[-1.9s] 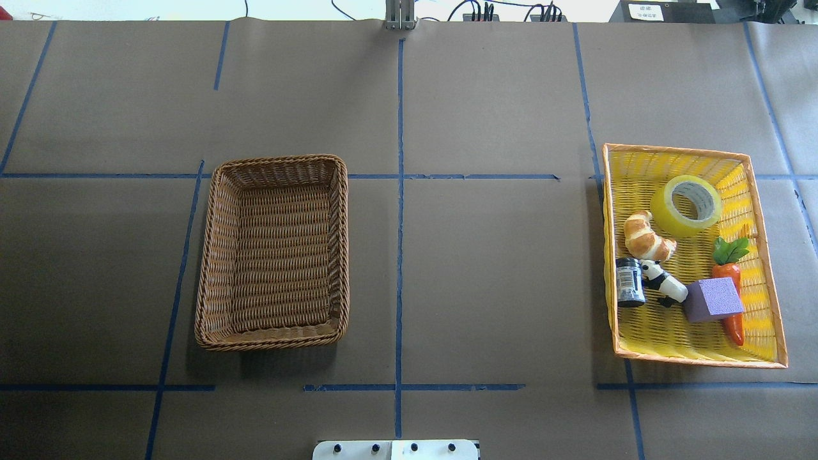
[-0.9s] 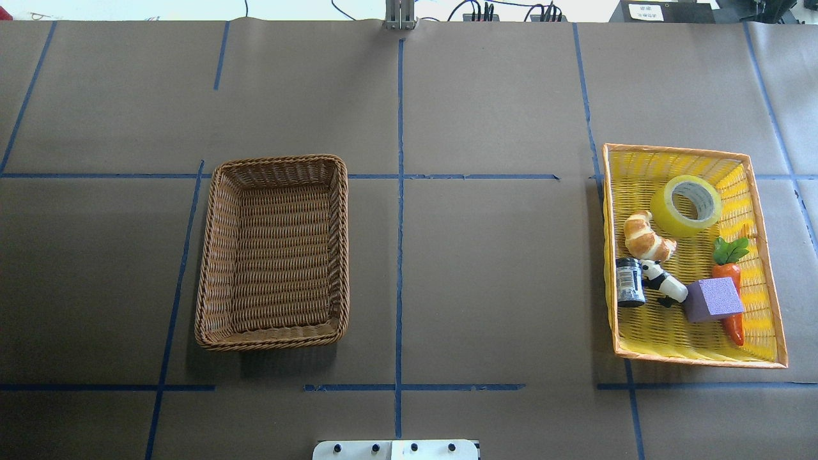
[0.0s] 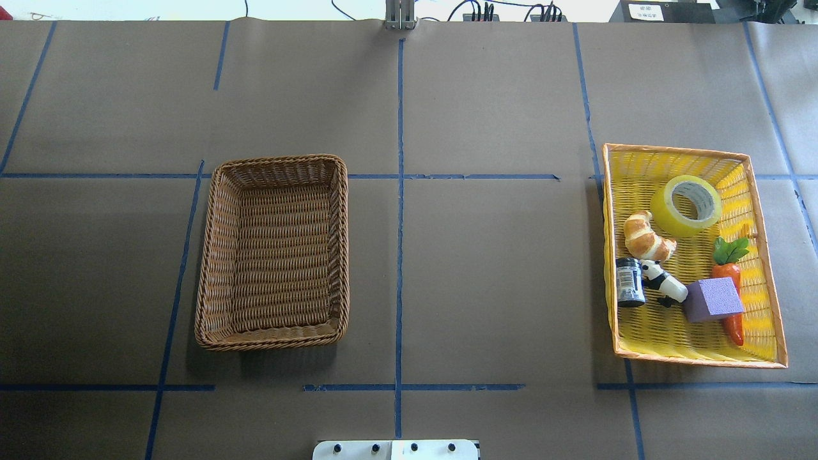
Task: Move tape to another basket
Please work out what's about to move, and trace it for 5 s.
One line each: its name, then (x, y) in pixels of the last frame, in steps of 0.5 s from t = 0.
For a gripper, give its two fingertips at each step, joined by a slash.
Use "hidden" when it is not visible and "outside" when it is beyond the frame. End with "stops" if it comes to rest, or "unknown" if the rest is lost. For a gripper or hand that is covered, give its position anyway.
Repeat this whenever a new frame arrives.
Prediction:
yellow tape roll: (686, 206) (686, 206) (686, 206) (686, 206) (686, 206) (685, 206) (682, 206) (680, 198) (660, 169) (590, 130) (511, 135)
robot's right gripper: outside (790, 138)/outside (722, 175)/(771, 177) (695, 194)/(742, 193) (681, 198)/(725, 199) (680, 208)/(721, 209) (690, 209)/(706, 210) (697, 203)/(706, 204) (673, 178)/(681, 180) (599, 140)/(607, 145) (517, 147)/(523, 155)

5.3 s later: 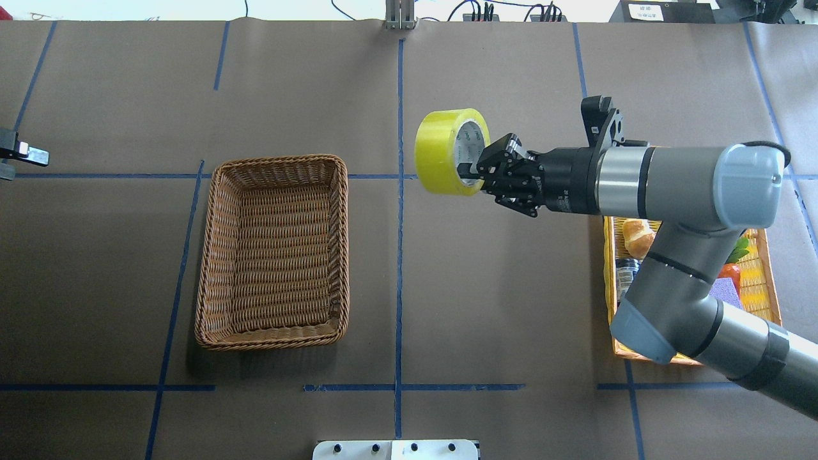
yellow tape roll: (452, 152) (409, 187) (382, 236) (355, 285) (334, 323) (331, 323) (333, 317) (336, 318) (342, 329) (332, 331) (304, 313)
robot's left gripper: (16, 174)/(47, 161) (78, 176)/(97, 149) (163, 190)/(166, 144) (222, 224)/(217, 162) (268, 239)/(257, 164) (296, 272)/(289, 195) (328, 309)/(326, 233) (351, 322)/(349, 250) (362, 321)/(361, 268) (368, 298)/(368, 298) (341, 289)/(341, 289)
robot's right gripper: (459, 171)/(464, 179) (413, 204)/(418, 213) (384, 250)/(388, 259) (360, 311)/(365, 319) (340, 338)/(344, 346) (338, 338)/(342, 345) (339, 330)/(344, 338) (340, 329)/(344, 337) (341, 330)/(346, 338) (346, 315)/(364, 348) (350, 308)/(370, 344)

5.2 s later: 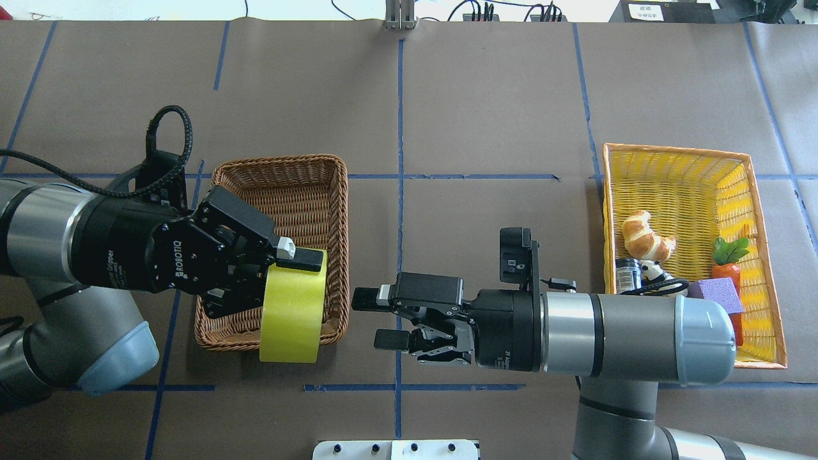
yellow tape roll: (294, 307) (285, 280) (282, 273) (280, 275) (278, 273) (274, 261) stops
robot's left gripper: (322, 270)/(322, 270) (315, 243)/(315, 243) (316, 245)/(317, 245) (313, 266)/(314, 266) (310, 268)/(310, 268) (292, 258)/(305, 256) (250, 237)/(299, 235) (173, 195)/(225, 199) (34, 162)/(85, 168) outside outside
robot's right gripper: (357, 297)/(377, 334) (407, 220)/(436, 256) (495, 145)/(536, 171) (588, 122)/(638, 132) (669, 112)/(724, 109) (713, 114)/(769, 110) (738, 119)/(794, 113) (813, 160)/outside outside outside outside

